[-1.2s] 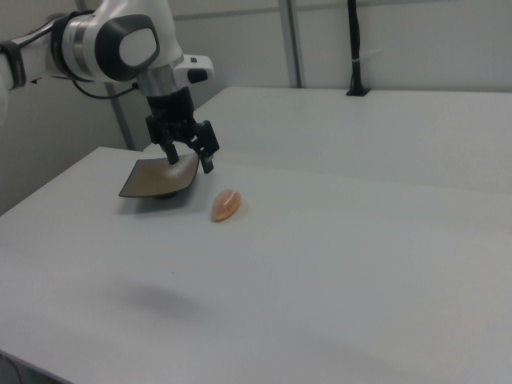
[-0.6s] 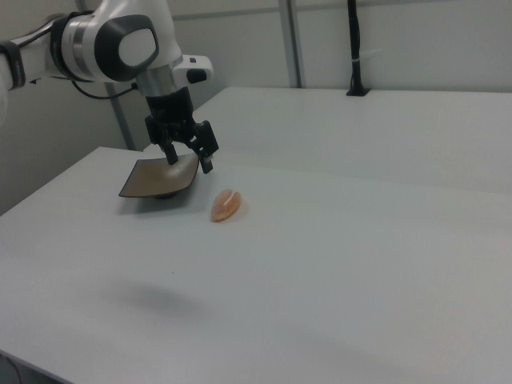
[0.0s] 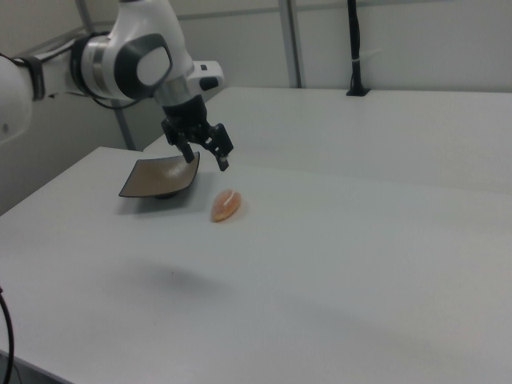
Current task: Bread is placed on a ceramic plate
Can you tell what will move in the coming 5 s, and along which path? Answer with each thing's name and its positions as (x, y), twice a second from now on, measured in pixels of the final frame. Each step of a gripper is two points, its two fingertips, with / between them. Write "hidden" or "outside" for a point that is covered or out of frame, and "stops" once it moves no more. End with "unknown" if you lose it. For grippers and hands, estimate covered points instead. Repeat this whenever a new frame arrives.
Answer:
small orange bread roll: (226, 206) (226, 206) (226, 206) (226, 206) (227, 205) (227, 200) (222, 183) (210, 171) (178, 171) (156, 173) (154, 176)
gripper: (224, 169)/(193, 162) (227, 180)/(198, 174) (237, 191)/(212, 182) (242, 204)/(220, 196) (237, 206)/(215, 198) (231, 205)/(224, 202) (232, 201)/(228, 199) (208, 166)/(204, 164) (159, 168)/(155, 167) (164, 174)/(150, 168) (169, 170)/(146, 162)

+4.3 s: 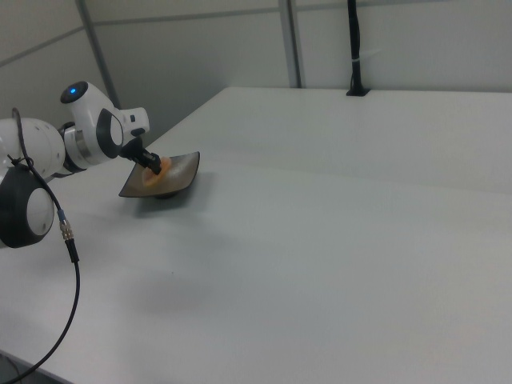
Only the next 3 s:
gripper: (159, 171)/(150, 168) (168, 173)/(146, 165) (175, 161)/(153, 154) (174, 182)/(149, 180) (172, 175)/(144, 172) (186, 173)/(158, 165) (192, 179)/(164, 170)

